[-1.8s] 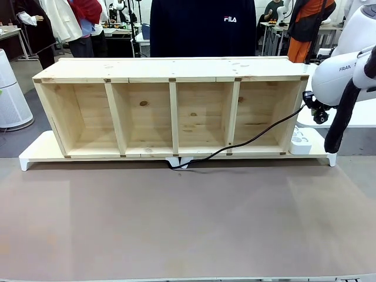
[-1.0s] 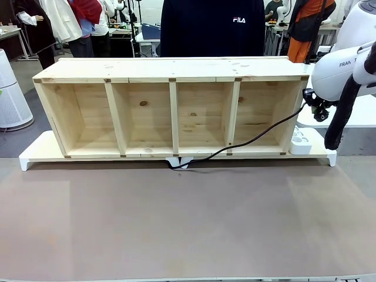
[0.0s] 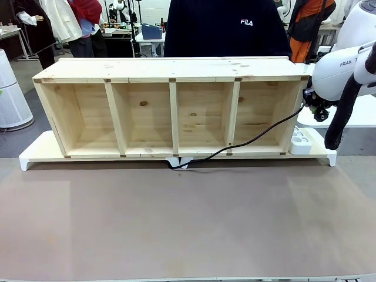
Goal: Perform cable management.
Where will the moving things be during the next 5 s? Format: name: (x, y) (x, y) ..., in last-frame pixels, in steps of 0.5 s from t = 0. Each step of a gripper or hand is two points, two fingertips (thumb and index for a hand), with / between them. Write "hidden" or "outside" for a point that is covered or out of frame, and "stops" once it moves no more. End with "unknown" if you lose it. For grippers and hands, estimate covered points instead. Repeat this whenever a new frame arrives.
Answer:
black power cable with plug: (251, 140) (251, 140) (251, 140) (251, 140) (255, 143) (258, 144) (259, 145) (258, 143) (257, 140) (257, 141) (257, 143)
human hand: (302, 106)/(307, 110) (302, 120)/(305, 126) (303, 120)/(306, 127) (313, 113)/(314, 125) (316, 115)/(313, 129) (323, 114)/(319, 130) (324, 109)/(326, 118) (322, 101)/(330, 104) (321, 94)/(328, 95) (320, 94)/(328, 94) (318, 94)/(325, 94)
robot's right gripper: (319, 112)/(314, 112) (319, 112)/(314, 112) (319, 112)/(314, 112) (319, 112)/(314, 112) (325, 113)/(312, 113) (337, 112)/(309, 111) (337, 110)/(306, 109) stops

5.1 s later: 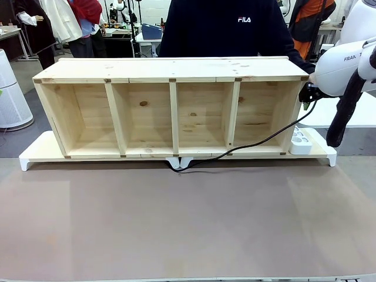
black power cable with plug: (257, 144) (259, 149) (264, 153) (263, 156) (264, 161) (261, 167) (260, 173) (265, 179) (264, 183) (262, 186) (261, 187)
human hand: (317, 94)/(324, 94) (321, 102)/(327, 103) (330, 112)/(336, 114) (323, 109)/(330, 110) (324, 102)/(332, 103) (315, 103)/(321, 104) (303, 107)/(309, 110) (300, 122)/(308, 122) (299, 125)/(304, 128) (297, 126)/(299, 133) (296, 126)/(297, 135)

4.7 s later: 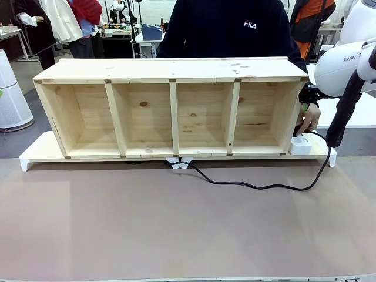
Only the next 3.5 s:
human hand: (297, 126)/(297, 135) (296, 126)/(297, 135) (297, 127)/(300, 136) (297, 126)/(300, 135) (296, 127)/(300, 136) (297, 126)/(301, 132) (298, 123)/(304, 126) (300, 120)/(307, 120)

